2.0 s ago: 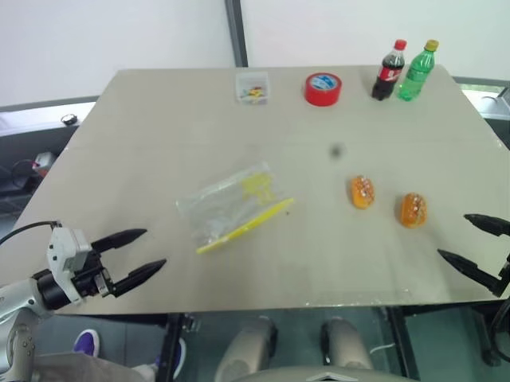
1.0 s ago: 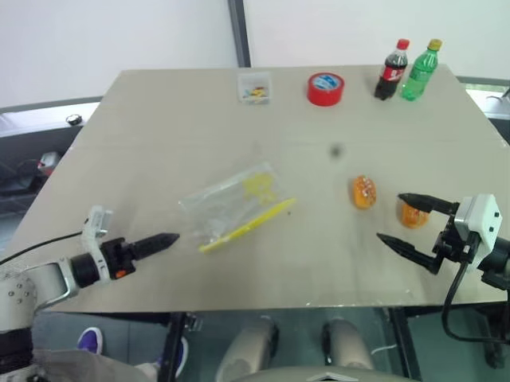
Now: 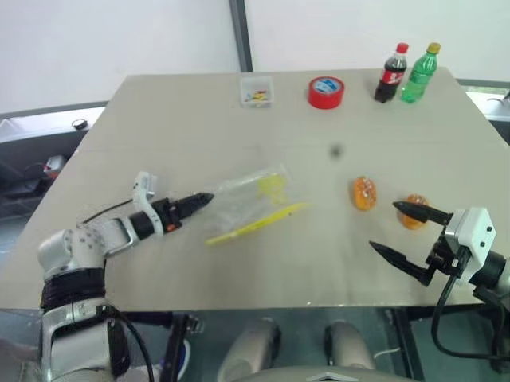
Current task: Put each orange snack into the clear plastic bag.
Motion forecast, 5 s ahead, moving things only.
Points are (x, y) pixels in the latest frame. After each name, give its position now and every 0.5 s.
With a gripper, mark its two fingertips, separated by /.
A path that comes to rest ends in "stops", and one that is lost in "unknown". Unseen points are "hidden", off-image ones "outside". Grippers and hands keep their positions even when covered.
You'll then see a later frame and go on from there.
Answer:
clear plastic bag with yellow zipper: (251, 204) (270, 202) (289, 201) (298, 200) (297, 183) (294, 174) (288, 167) (270, 164) (259, 161) (257, 159) (265, 157)
orange snack bun: (364, 193) (364, 194) (364, 194) (365, 194) (359, 191) (355, 190) (352, 191) stops
orange snack bun: (414, 212) (415, 212) (416, 212) (416, 213) (410, 209) (405, 206) (402, 205) (401, 203) (400, 201) (400, 201) hidden
left gripper: (212, 197)/(214, 195) (231, 196)/(233, 194) (250, 195)/(252, 194) (257, 193)/(260, 191) (261, 170)/(264, 169) (255, 164)/(257, 162) (241, 166)/(243, 163) (255, 166)/(261, 177) (269, 162)/(276, 181) (269, 170)/(272, 173) (259, 150)/(261, 155)
right gripper: (392, 203)/(369, 241) (386, 207)/(361, 245) (379, 210)/(354, 249) (355, 209)/(334, 248) (332, 195)/(315, 228) (323, 180)/(312, 202) (324, 169)/(320, 174) (314, 156)/(311, 160) (306, 148)/(303, 152) (303, 148)/(300, 152) (323, 148)/(308, 165)

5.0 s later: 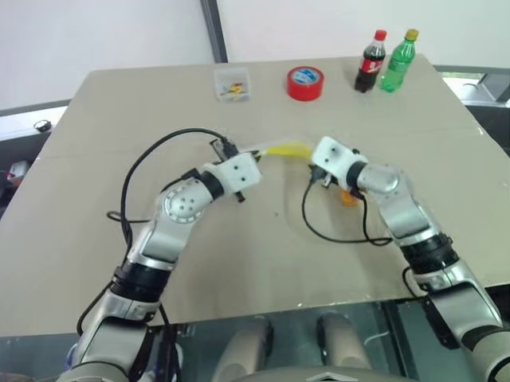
clear plastic bag with yellow zipper: (265, 157) (268, 161) (271, 168) (268, 172) (269, 165) (271, 156) (271, 154) (269, 153) (261, 167) (249, 177) (257, 169)
orange snack bun: (349, 189) (350, 187) (351, 186) (351, 186) (351, 186) (351, 186) (348, 183) (329, 174) (296, 174) (266, 179) (270, 169)
left gripper: (259, 150)/(261, 155) (261, 158)/(263, 163) (264, 167)/(265, 172) (264, 176)/(265, 181) (260, 176)/(262, 181) (255, 168)/(258, 172) (254, 165)/(256, 169) (253, 166)/(255, 170) (258, 181)/(261, 186) (253, 195)/(254, 200) (249, 186)/(251, 190)
right gripper: (323, 148)/(308, 165) (325, 155)/(309, 171) (315, 166)/(306, 180) (298, 167)/(291, 180) (307, 152)/(293, 181) (332, 146)/(314, 174) (364, 177)/(337, 185) (339, 167)/(324, 181) (304, 168)/(292, 183) (275, 177)/(267, 192) (292, 165)/(273, 180)

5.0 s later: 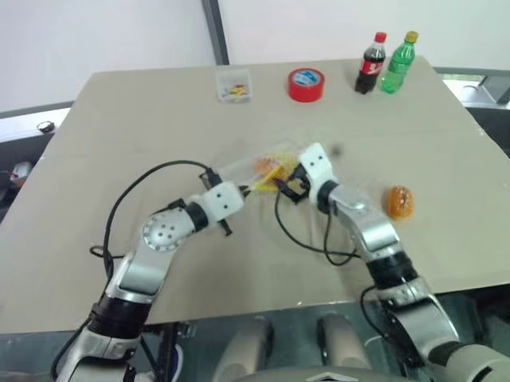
clear plastic bag with yellow zipper: (257, 169) (261, 167) (265, 164) (265, 163) (259, 171) (243, 179) (245, 177) (238, 183) (239, 181) (246, 177) (246, 175)
orange snack bun: (270, 169) (268, 169) (271, 166) (269, 166) (269, 174) (253, 169) (249, 173) (245, 177) (248, 171) stops
orange snack bun: (400, 203) (401, 205) (405, 205) (382, 193) (293, 177) (280, 174) (278, 182) (249, 189) (248, 186) (252, 183) (252, 182)
left gripper: (249, 186)/(251, 190) (247, 175)/(250, 180) (253, 173)/(257, 177) (252, 176)/(254, 180) (253, 184)/(256, 189) (249, 205)/(252, 209) (246, 198)/(249, 202) (248, 201)/(249, 205) (248, 203)/(249, 208) (239, 187)/(242, 191) (235, 182)/(239, 186)
right gripper: (292, 165)/(273, 180) (410, 166)/(375, 168) (422, 201)/(392, 201) (392, 188)/(378, 200) (304, 173)/(293, 183) (287, 169)/(280, 178) (288, 175)/(276, 185) (259, 187)/(253, 199) (260, 181)/(251, 195) (284, 168)/(271, 191) (298, 163)/(291, 186)

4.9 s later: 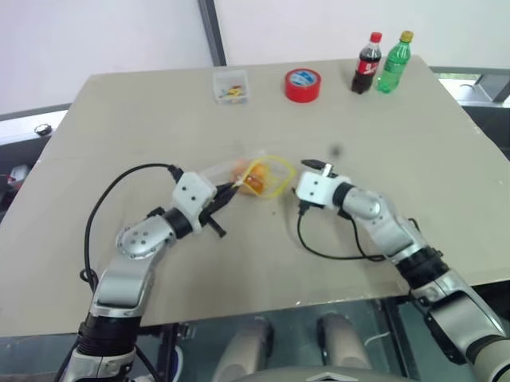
clear plastic bag with yellow zipper: (247, 175) (243, 175) (267, 129) (272, 146) (278, 162) (277, 166) (277, 166) (277, 166) (277, 166) (277, 165) (283, 163)
orange snack bun: (247, 171) (249, 171) (285, 133) (287, 146) (289, 158) (288, 160) (290, 161) (291, 160) (291, 160) (292, 160) (287, 162)
orange snack bun: (252, 182) (253, 182) (270, 138) (274, 151) (278, 163) (278, 166) (279, 166) (279, 165) (279, 165) (280, 164) (275, 167)
left gripper: (235, 182)/(239, 186) (233, 183)/(237, 187) (237, 107)/(240, 111) (249, 135)/(251, 140) (261, 164)/(263, 169) (265, 168)/(266, 174) (265, 168)/(266, 173) (263, 167)/(265, 173) (262, 166)/(264, 171) (265, 167)/(266, 172) (252, 164)/(254, 169)
right gripper: (301, 162)/(292, 189) (285, 170)/(287, 175) (314, 86)/(312, 92) (300, 119)/(298, 136) (286, 152)/(283, 180) (273, 162)/(273, 185) (265, 165)/(265, 177) (264, 167)/(265, 174) (264, 168)/(265, 173) (269, 166)/(270, 173) (330, 157)/(331, 162)

